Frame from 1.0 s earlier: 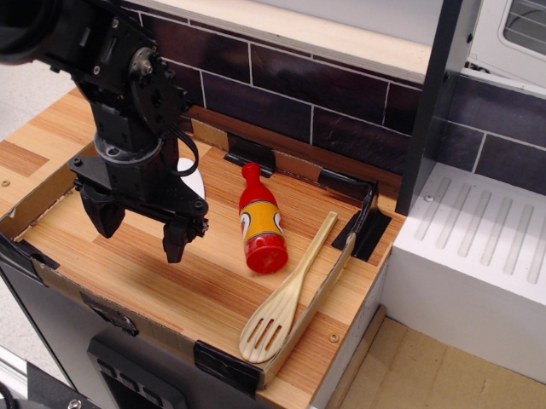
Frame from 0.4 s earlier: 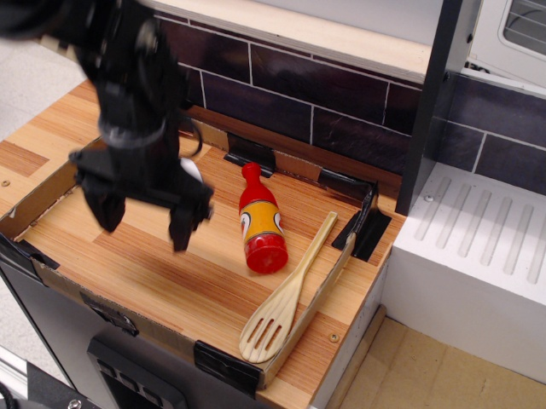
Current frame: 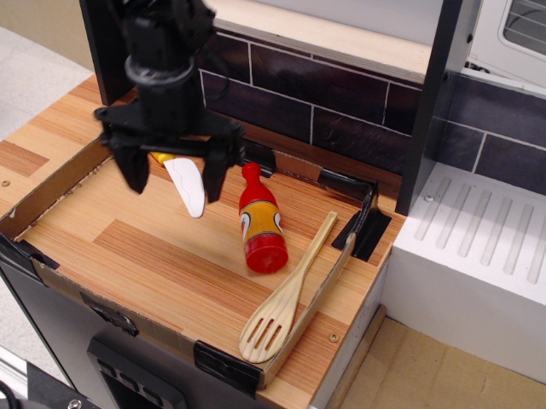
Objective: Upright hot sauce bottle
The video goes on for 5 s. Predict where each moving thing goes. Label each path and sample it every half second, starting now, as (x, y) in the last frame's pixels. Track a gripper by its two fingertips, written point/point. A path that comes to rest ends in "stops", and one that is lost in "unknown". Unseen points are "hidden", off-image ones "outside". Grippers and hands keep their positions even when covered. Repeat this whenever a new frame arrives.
red hot sauce bottle: (260, 222) (260, 222) (260, 222) (260, 222) (270, 225) (241, 219) (198, 195) (199, 159) (221, 130) (246, 135) (253, 151)
black robot gripper: (138, 192)/(212, 201) (175, 184)/(247, 188) (212, 176)/(281, 176) (226, 192)/(290, 195) (255, 197)/(288, 199) (231, 187)/(263, 190) (192, 155)/(224, 158) (188, 110)/(218, 112) (205, 73)/(234, 75) (226, 69)/(256, 71) (234, 84)/(264, 85)

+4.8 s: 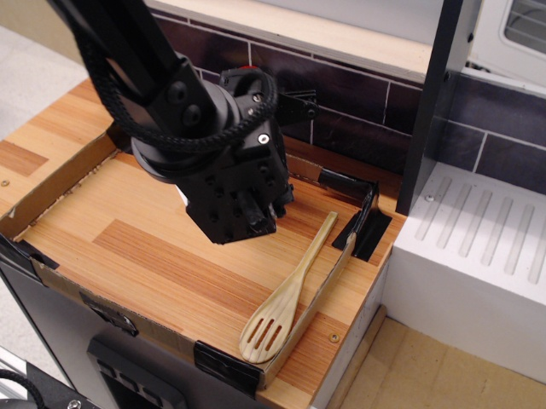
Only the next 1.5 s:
red hot sauce bottle: (252, 143) (255, 162) stops
black robot gripper: (233, 77)/(263, 78) (236, 95)/(267, 96) (223, 93)/(282, 96) (218, 79)/(291, 86)

